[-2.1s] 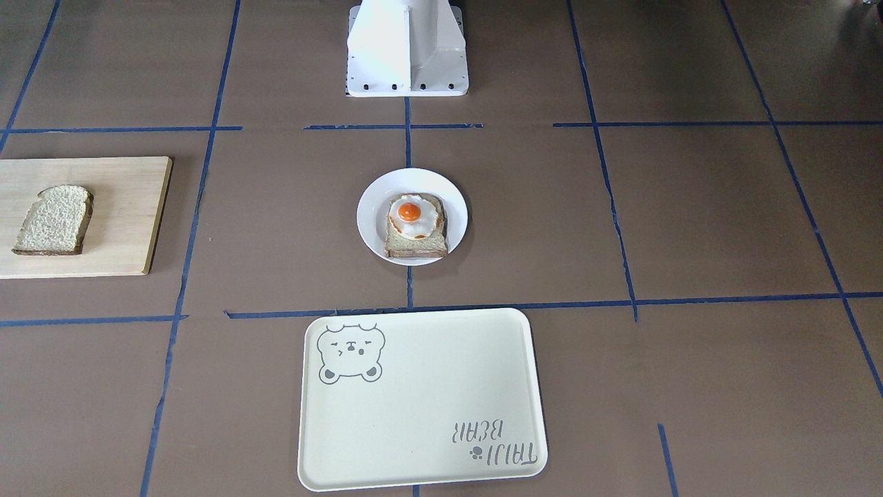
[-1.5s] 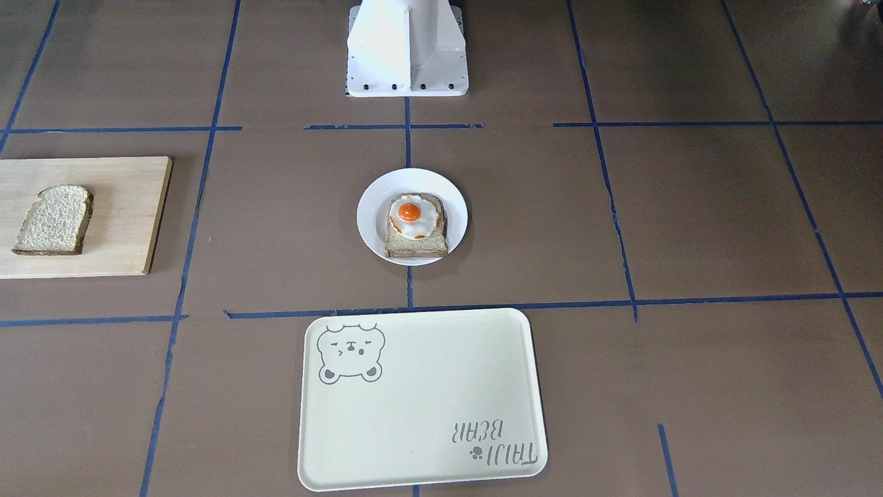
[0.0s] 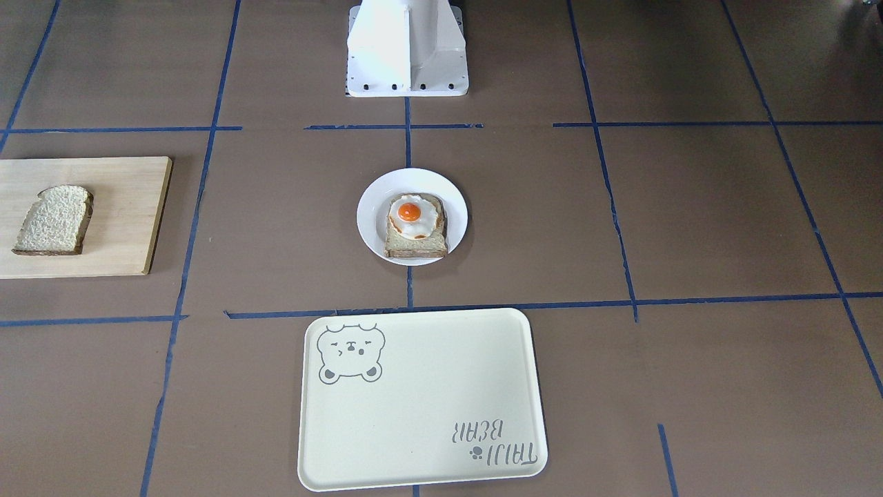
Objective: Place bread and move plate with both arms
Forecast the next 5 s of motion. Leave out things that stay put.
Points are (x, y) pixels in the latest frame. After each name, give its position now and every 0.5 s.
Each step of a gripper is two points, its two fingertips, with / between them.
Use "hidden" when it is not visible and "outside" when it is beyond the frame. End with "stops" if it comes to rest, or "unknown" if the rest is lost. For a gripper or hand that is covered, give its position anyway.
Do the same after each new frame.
plain bread slice: (55, 220) (55, 220) (55, 220) (55, 220) (55, 220) (55, 220) (54, 220) (53, 220) (56, 219) (66, 217) (127, 221)
robot's right gripper: outside outside (18, 214)/outside (45, 227)/outside (53, 233)/(9, 235) (48, 229)/(12, 230) (44, 227)/(13, 228) (36, 229)/(28, 229) (35, 229)/(32, 230) (37, 223)/(35, 223) (15, 211)/(13, 211)

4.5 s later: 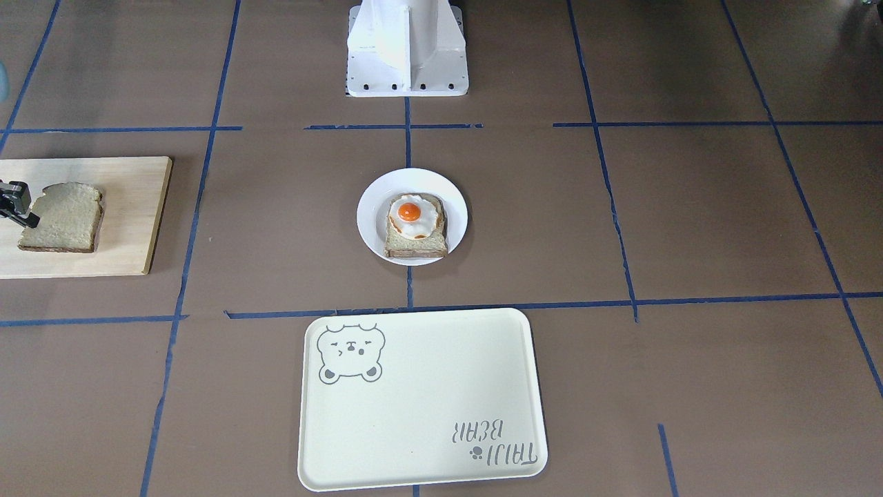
plain bread slice: (62, 217) (123, 220) (183, 224) (244, 228) (356, 204) (410, 195) (410, 200) (410, 206) stops
robot's left gripper: outside outside outside outside outside outside outside outside outside outside/(870, 177) (819, 200)/(783, 188)
robot's right gripper: (37, 224)/(35, 224) (17, 211)/(15, 212) (23, 224)/(22, 224) (200, 235)/(198, 235) (364, 203)/(362, 204) (392, 195)/(391, 196) (389, 202)/(388, 202) (387, 211)/(384, 211) (386, 216)/(359, 222) (331, 227)/(284, 233) (232, 228)/(169, 235)

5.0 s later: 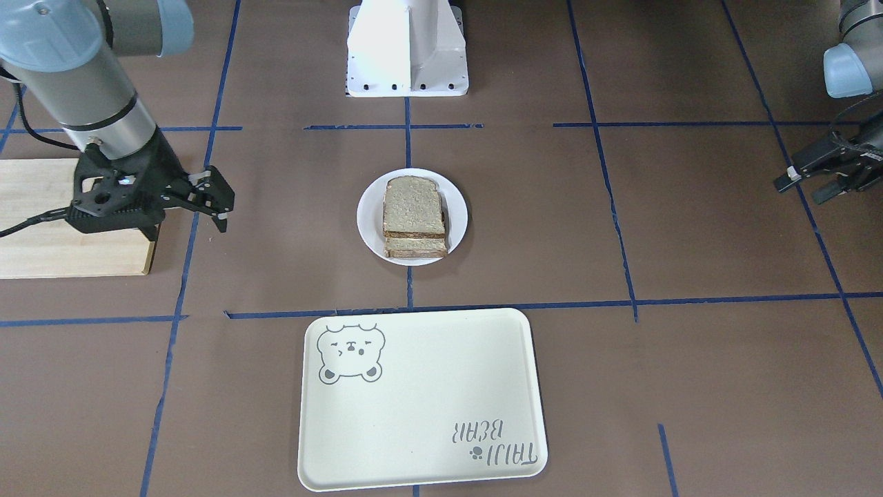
plain bread slice: (413, 207) (413, 207) (413, 207) (413, 207) (413, 207) (413, 207) (412, 207) (411, 207) (407, 210) (401, 214) (395, 218)
robot's left gripper: (816, 200)/(781, 189) (730, 218)/(696, 212) (603, 216)/(573, 214) (525, 197)/(501, 194) (484, 200)/(467, 198) (475, 208)/(458, 208) (465, 208)/(449, 207) (459, 211)/(443, 211) (455, 211)/(444, 211) (444, 206)/(442, 206) (438, 200)/(437, 200)
robot's right gripper: (226, 228)/(163, 236) (83, 223)/(13, 237) outside outside outside outside outside outside outside stops

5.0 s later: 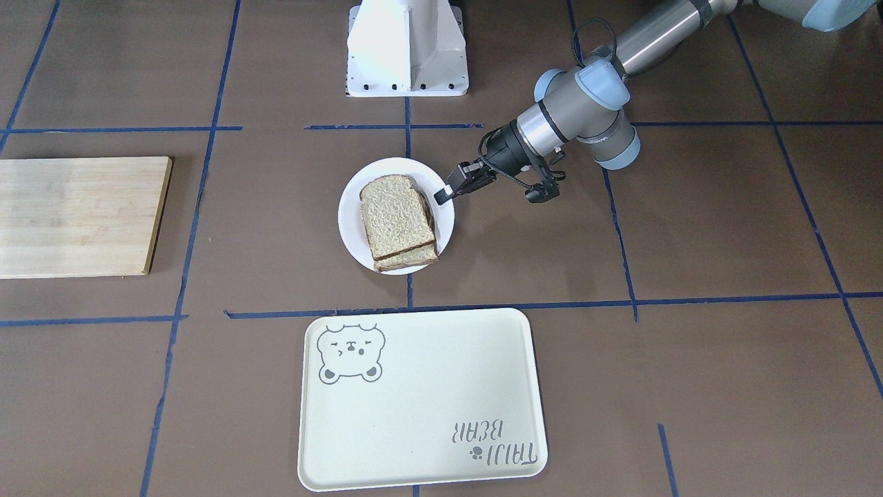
plain bread slice: (395, 218) (386, 244) (397, 310) (410, 382) (415, 385) (419, 384) stops
round white plate: (396, 215) (385, 243) (397, 308) (411, 377) (416, 383) (419, 383) stops
bread slice with fried egg: (400, 229) (391, 258) (404, 325) (420, 397) (423, 402) stops
robot's left gripper: (438, 200)/(436, 200) (429, 218)/(428, 218) (431, 300)/(430, 301) (444, 344)/(443, 345) (451, 349)/(447, 352) (512, 341)/(490, 356) (621, 314)/(580, 325) (798, 288)/(741, 293) outside/(882, 237) outside outside

